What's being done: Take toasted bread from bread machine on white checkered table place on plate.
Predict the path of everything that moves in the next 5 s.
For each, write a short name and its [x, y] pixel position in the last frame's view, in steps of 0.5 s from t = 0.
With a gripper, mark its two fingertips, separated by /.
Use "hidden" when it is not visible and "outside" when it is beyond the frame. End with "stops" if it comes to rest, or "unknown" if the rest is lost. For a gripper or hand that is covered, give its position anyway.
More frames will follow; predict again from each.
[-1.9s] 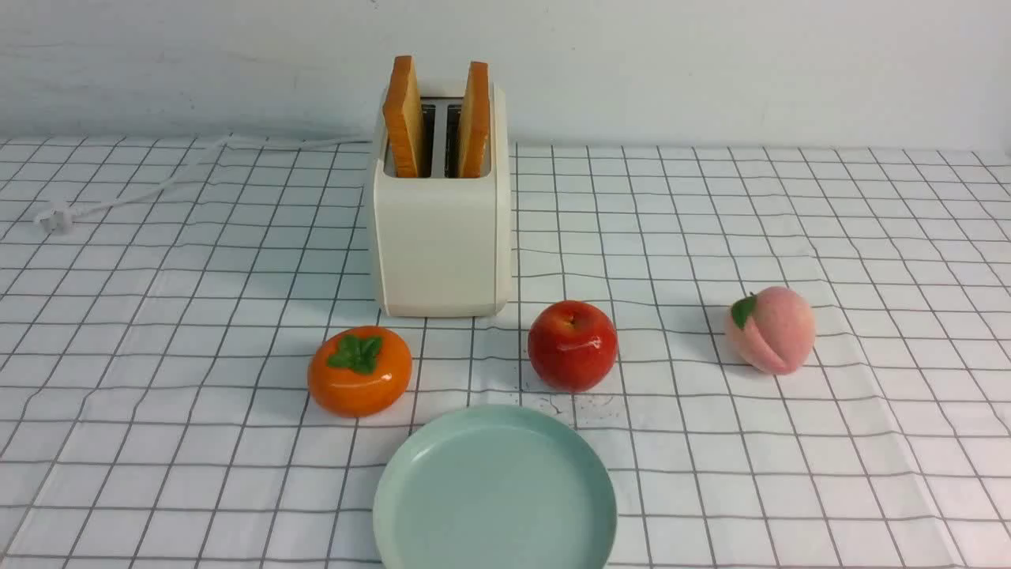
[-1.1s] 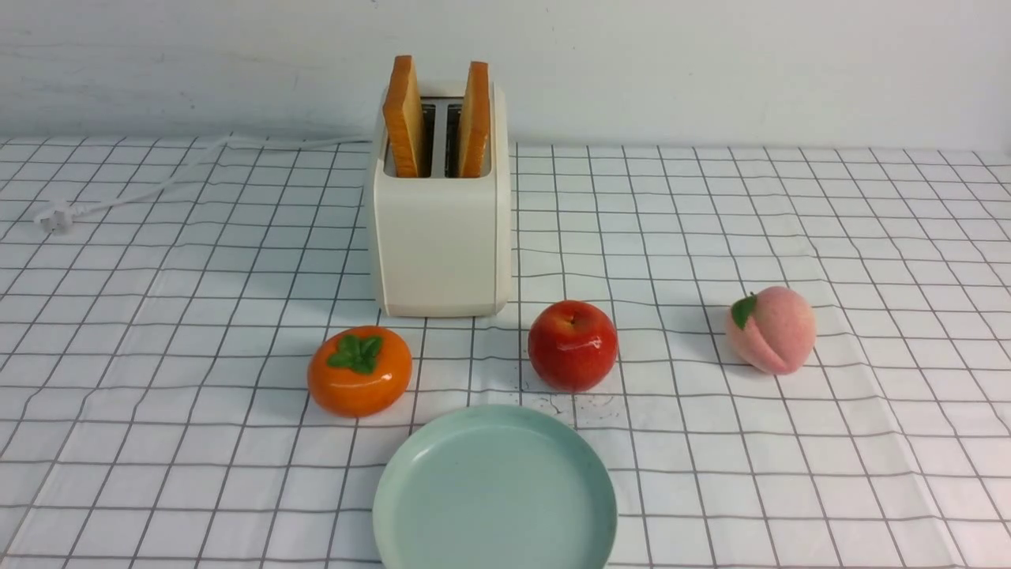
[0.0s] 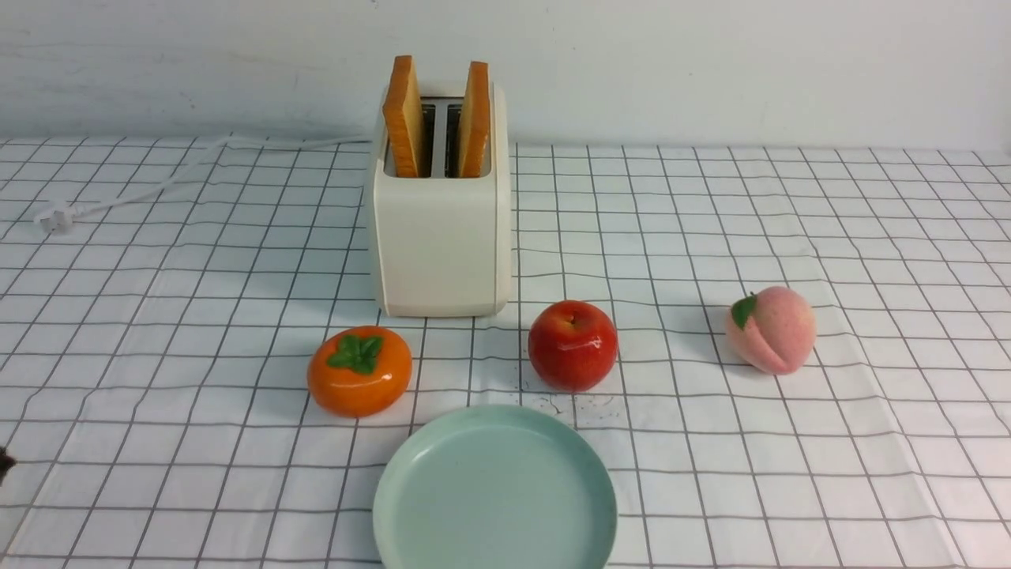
slice of toast: [408, 139] [408, 139] [408, 139] [408, 139] [408, 139] [408, 139] [408, 138] [413, 127] [413, 82] [429, 174] [506, 445]
robot's left gripper: outside [175, 305]/[175, 305] [347, 143]/[361, 141] [343, 140]/[384, 135] [354, 102]/[393, 95] [363, 112]/[406, 109] [386, 102]/[426, 99] [408, 97]/[418, 96] outside [393, 108]/[406, 106] [480, 372]/[490, 369]

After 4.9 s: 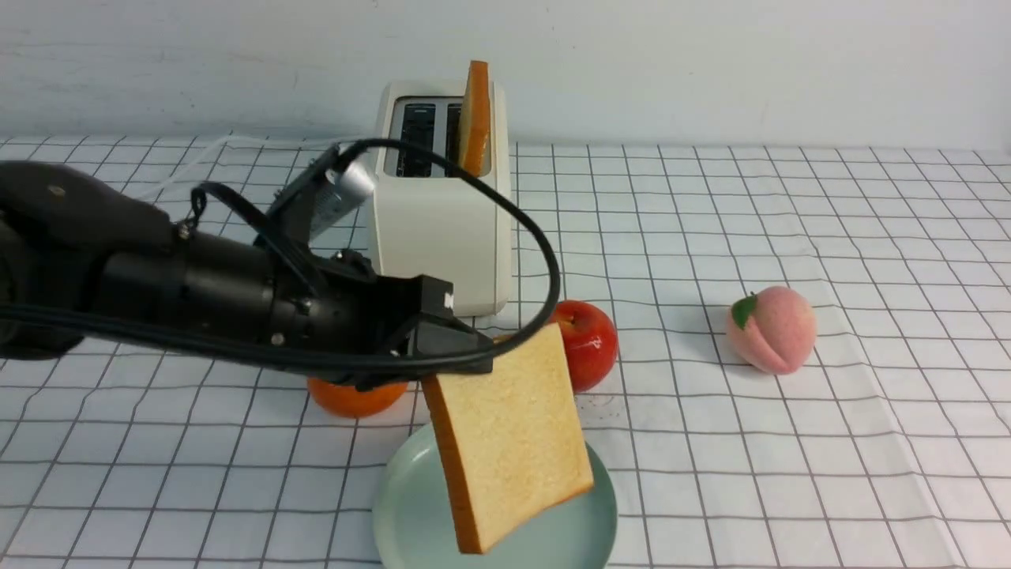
slice of toast: [507, 438] [501, 476] [498, 501] stops
slice of toast: [472, 141] [472, 141] [472, 141] [472, 141] [472, 141] [472, 141] [472, 141] [469, 139] [466, 117] [482, 39] [475, 249]
robot's left gripper: [473, 356]/[483, 353] [486, 424]/[494, 421] [452, 427]/[516, 414] [335, 146]/[339, 147] [75, 289]/[75, 289] outside outside outside outside outside outside
robot's right gripper: outside outside outside outside [736, 279]/[741, 276] [487, 153]/[527, 145] [426, 104]/[485, 87] [454, 121]/[485, 115] [463, 115]/[477, 112] outside [773, 145]/[787, 143]

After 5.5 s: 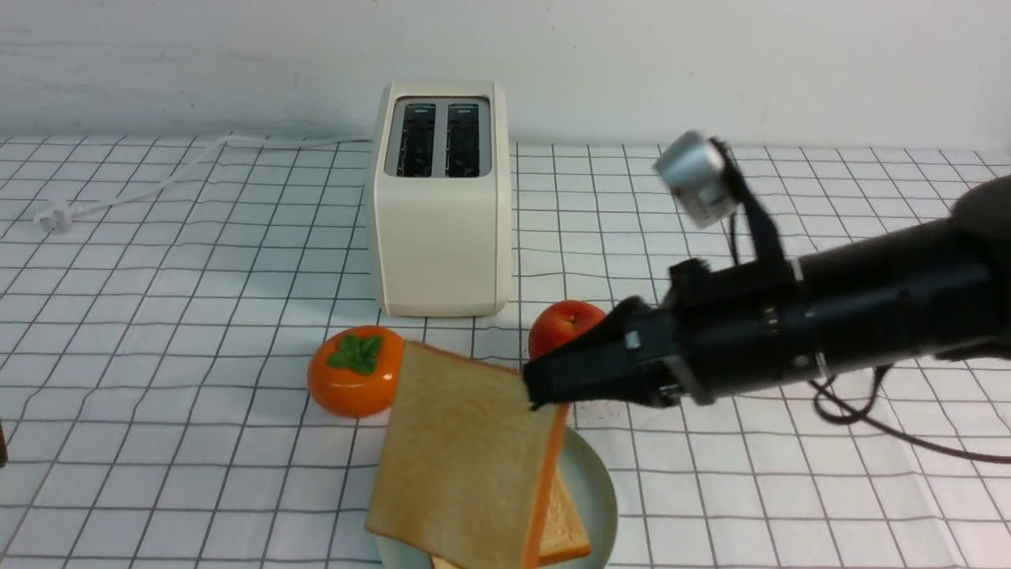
slice of toast: [468, 458] [466, 473] [483, 485] stops
robot's right gripper: [542, 374]/[550, 375] [514, 409]/[523, 410] [542, 392]/[580, 383] [887, 470]/[888, 469] outside [986, 557]/[990, 556] outside outside stops

